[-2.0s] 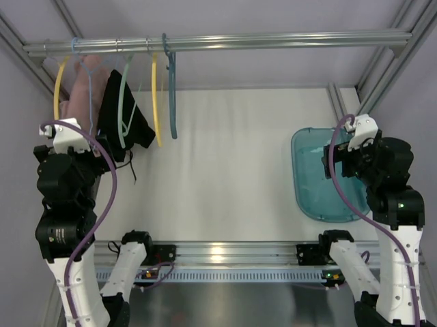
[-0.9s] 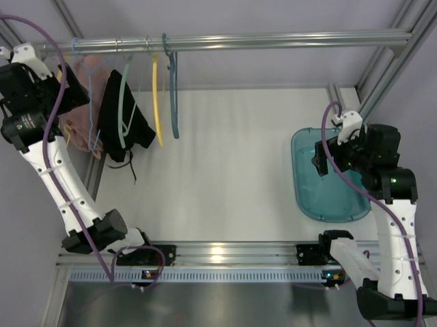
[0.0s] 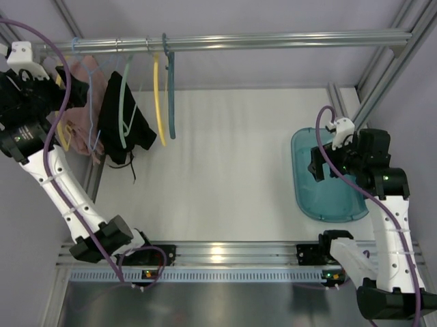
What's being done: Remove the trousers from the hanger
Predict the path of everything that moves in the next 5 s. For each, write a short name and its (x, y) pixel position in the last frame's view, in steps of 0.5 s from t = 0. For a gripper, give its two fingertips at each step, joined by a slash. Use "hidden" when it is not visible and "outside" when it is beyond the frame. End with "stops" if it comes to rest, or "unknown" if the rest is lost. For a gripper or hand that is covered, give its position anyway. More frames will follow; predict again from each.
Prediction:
light blue wire hanger: (89, 97) (92, 97) (93, 99) (95, 98) (94, 88) (95, 91) (103, 122) (89, 149) (130, 143) (151, 139) (152, 86)
black trousers: (124, 121) (124, 119) (124, 120) (123, 117) (121, 109) (123, 121) (131, 157) (125, 191) (153, 194) (154, 193) (159, 158)
robot's left gripper: (58, 84)/(87, 84) (80, 83)/(99, 82) (95, 81)/(104, 80) (100, 81)/(100, 81) (98, 75)/(99, 75) (97, 71)/(98, 71) (107, 111)/(107, 111) (95, 148)/(96, 148) (137, 150)/(137, 150) (155, 145)/(155, 145) (148, 89)/(149, 90)

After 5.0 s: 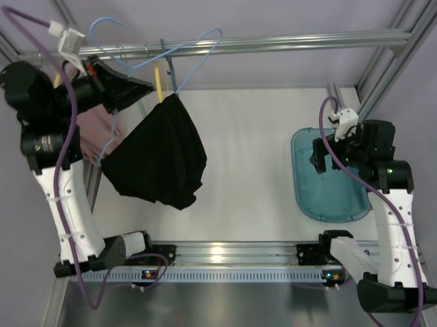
light blue wire hanger: (152, 82) (236, 92) (287, 113) (284, 111) (283, 112) (285, 113) (283, 111) (271, 116) (265, 128) (254, 141) (251, 138)
black trousers: (159, 156) (224, 155) (277, 161) (278, 160) (284, 163) (275, 162) (271, 156) (276, 154) (291, 138) (335, 136) (367, 150)
robot's left gripper: (154, 86)/(154, 86) (244, 100)/(245, 100) (295, 109)/(296, 110) (286, 94)/(286, 94) (291, 100)/(292, 100) (292, 100)/(292, 100) (289, 95)/(289, 95) (276, 104)/(276, 104) (270, 123)/(270, 123) (260, 138)/(260, 138) (257, 133)/(257, 133)
robot's right gripper: (311, 159)/(336, 150) (314, 156)/(341, 145) (308, 164)/(333, 147) (292, 178)/(310, 154) (285, 181)/(298, 155) (270, 186)/(277, 160) (274, 158)/(274, 158) (289, 146)/(289, 146) (310, 124)/(310, 124) (362, 106)/(362, 106) (382, 132)/(382, 132)

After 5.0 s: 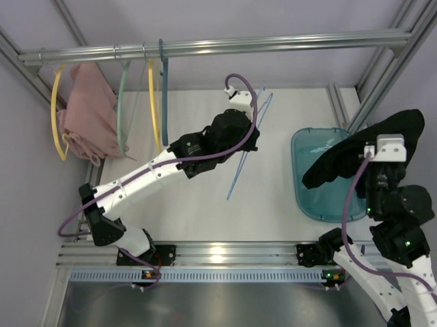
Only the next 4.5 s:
light blue wire hanger: (251, 138) (233, 126) (219, 117) (202, 106) (203, 99) (210, 92) (212, 91) (213, 94) stops
black trousers: (369, 151) (335, 166) (330, 173) stops
robot's left gripper: (257, 133)/(257, 133) (238, 117)/(238, 118) (226, 110)/(226, 110) (208, 99)/(208, 99) (208, 92)/(209, 92) (216, 82)/(216, 82) (214, 80)/(215, 80) (204, 88)/(220, 85) (184, 103)/(211, 103) (180, 107)/(204, 123)
robot's right gripper: (381, 132)/(381, 132) (342, 158)/(342, 158) (318, 165)/(328, 160) (309, 149)/(336, 137) (307, 142)/(336, 130) (304, 143)/(332, 130) (304, 143)/(332, 131) (304, 144)/(333, 131) (301, 145)/(329, 132) (291, 147)/(317, 133)

